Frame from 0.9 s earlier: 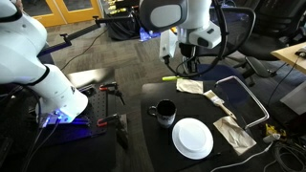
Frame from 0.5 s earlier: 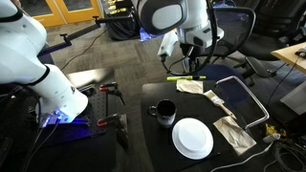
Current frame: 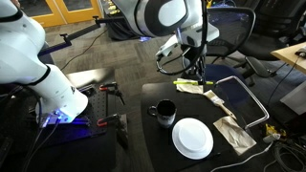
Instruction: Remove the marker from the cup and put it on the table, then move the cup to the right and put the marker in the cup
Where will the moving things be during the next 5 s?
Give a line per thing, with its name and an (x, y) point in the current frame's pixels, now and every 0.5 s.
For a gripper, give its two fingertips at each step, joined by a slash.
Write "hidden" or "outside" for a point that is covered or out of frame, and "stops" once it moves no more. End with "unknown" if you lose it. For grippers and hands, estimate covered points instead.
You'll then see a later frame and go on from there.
yellow highlighter marker: (194, 83) (197, 86) (194, 86) (190, 87) (187, 89) (181, 92) (177, 95) (174, 97) (171, 98) (170, 101) (170, 103)
gripper: (202, 83)/(203, 81) (205, 86)/(206, 84) (198, 86)/(200, 84) (196, 84)/(199, 83) (188, 87)/(193, 86) (181, 90)/(186, 90) (178, 91)/(182, 91) (174, 94)/(178, 94) (172, 96)/(176, 96) (171, 98)/(174, 98) (172, 101)/(175, 101)

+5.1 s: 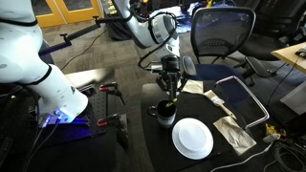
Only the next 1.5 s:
yellow highlighter marker: (170, 104) (168, 107) (165, 110) (164, 113)
gripper: (171, 101)/(175, 101) (167, 102)/(179, 102) (165, 95)/(187, 96) (166, 87)/(192, 89)

